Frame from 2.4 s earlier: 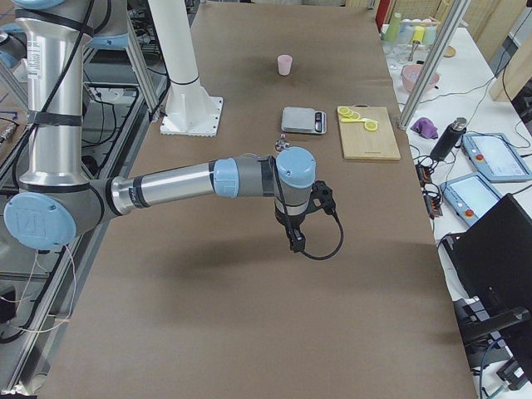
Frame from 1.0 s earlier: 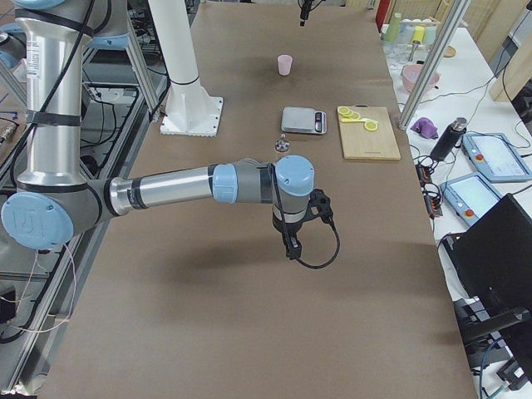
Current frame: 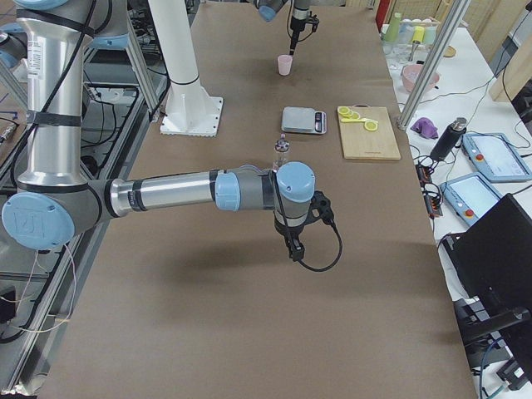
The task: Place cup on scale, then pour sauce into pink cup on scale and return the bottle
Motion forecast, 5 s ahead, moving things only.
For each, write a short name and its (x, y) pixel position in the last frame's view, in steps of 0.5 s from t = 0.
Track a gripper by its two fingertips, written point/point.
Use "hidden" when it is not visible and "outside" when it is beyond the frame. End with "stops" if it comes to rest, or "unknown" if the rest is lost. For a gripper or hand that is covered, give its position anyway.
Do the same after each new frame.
pink plastic cup: (284, 65) (284, 65) (285, 65) (289, 69) (294, 73) (298, 88) (300, 99) (299, 104) stops
robot's left gripper: (293, 51)/(291, 58) (291, 55)/(289, 62) (288, 59)/(286, 65) (286, 65)/(286, 66) (294, 69)/(294, 70) (298, 86)/(298, 86) (300, 98)/(300, 99) (299, 102)/(299, 103) (300, 102)/(300, 105) (305, 88)/(305, 97) (311, 55)/(310, 62)
robot's right gripper: (281, 229)/(292, 256) (281, 228)/(292, 255) (280, 227)/(292, 254) (280, 227)/(292, 253) (280, 226)/(292, 252) (280, 226)/(291, 252) (280, 225)/(291, 251) (279, 225)/(291, 251) (279, 226)/(290, 252) (281, 220)/(292, 246) (283, 206)/(297, 230)

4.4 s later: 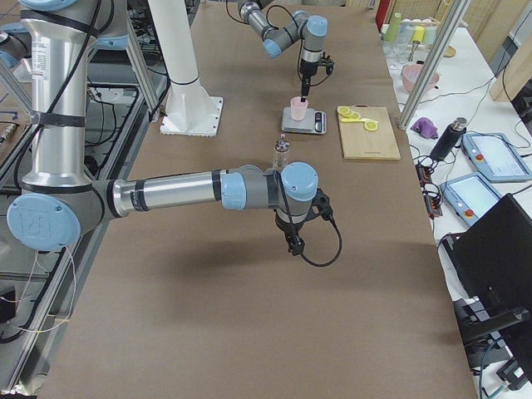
robot's left gripper: (304, 92)/(304, 100) (310, 60)/(309, 66) (313, 40)/(311, 46) (315, 36)/(312, 43) stops
robot's right gripper: (280, 222)/(292, 248) (282, 208)/(296, 233) (282, 182)/(297, 203) (265, 175)/(283, 193) (265, 168)/(282, 185) (263, 158)/(279, 172) (266, 141)/(283, 155) (269, 140)/(285, 153) (269, 139)/(286, 152) (269, 141)/(285, 155) (273, 146)/(290, 159)

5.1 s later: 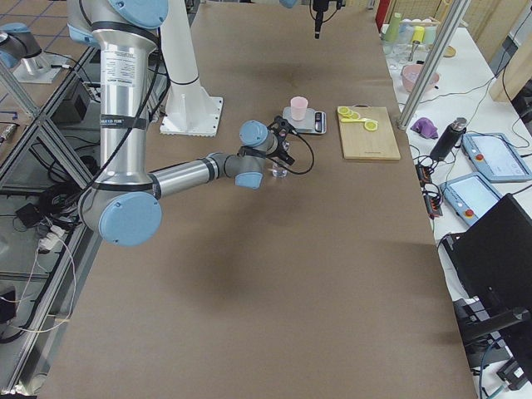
clear glass sauce bottle: (281, 158) (281, 158) (281, 158) (281, 158) (281, 158) (281, 158) (283, 157) (288, 154) (295, 145) (302, 134) (299, 126)
robot's right gripper: (274, 148)/(290, 161) (274, 148)/(290, 161) (274, 153)/(290, 165) (278, 151)/(294, 164) (277, 150)/(292, 163) (275, 153)/(290, 165) (279, 152)/(293, 162) (286, 148)/(298, 156) (294, 140)/(305, 148) (302, 131)/(312, 139) (302, 124)/(310, 130)

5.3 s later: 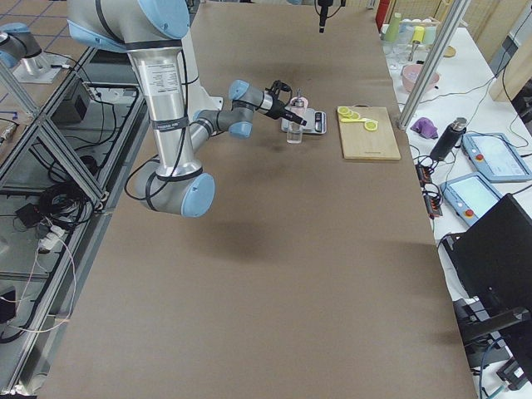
robot's left gripper: (323, 27)/(321, 35) (325, 20)/(321, 28) (323, 12)/(317, 19) (318, 7)/(312, 14) (316, 2)/(310, 9) stops

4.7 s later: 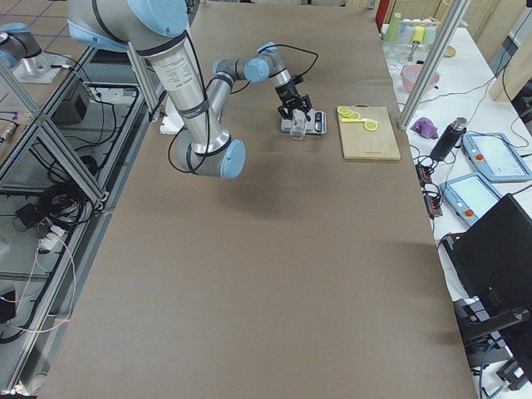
clear glass sauce bottle: (298, 122) (298, 131) (297, 139) (298, 149) (302, 166) (303, 176) (304, 182) (304, 188) (304, 190) (303, 194) (302, 196)
robot's right gripper: (298, 127)/(310, 122) (293, 128)/(305, 126) (295, 133)/(307, 135) (296, 146)/(308, 150) (302, 159)/(314, 166) (303, 171)/(315, 180) (303, 173)/(315, 182) (304, 181)/(316, 191) (304, 182)/(316, 192) (301, 185)/(314, 197) (287, 196)/(305, 210)

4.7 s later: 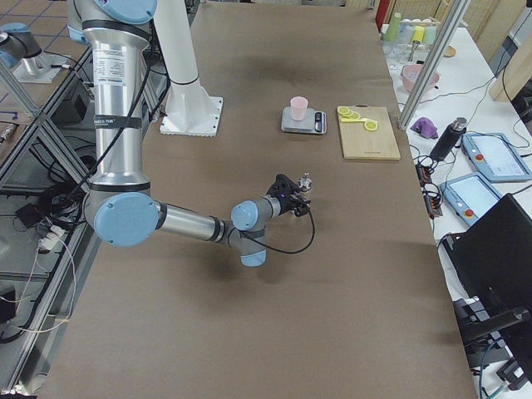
robot's right gripper: (295, 189)/(310, 202) (283, 201)/(302, 217) (277, 228)/(293, 248) (301, 245)/(310, 272) (311, 250)/(310, 279) (315, 249)/(313, 276) (301, 258)/(308, 286) (286, 256)/(294, 285) (283, 251)/(291, 279) stops

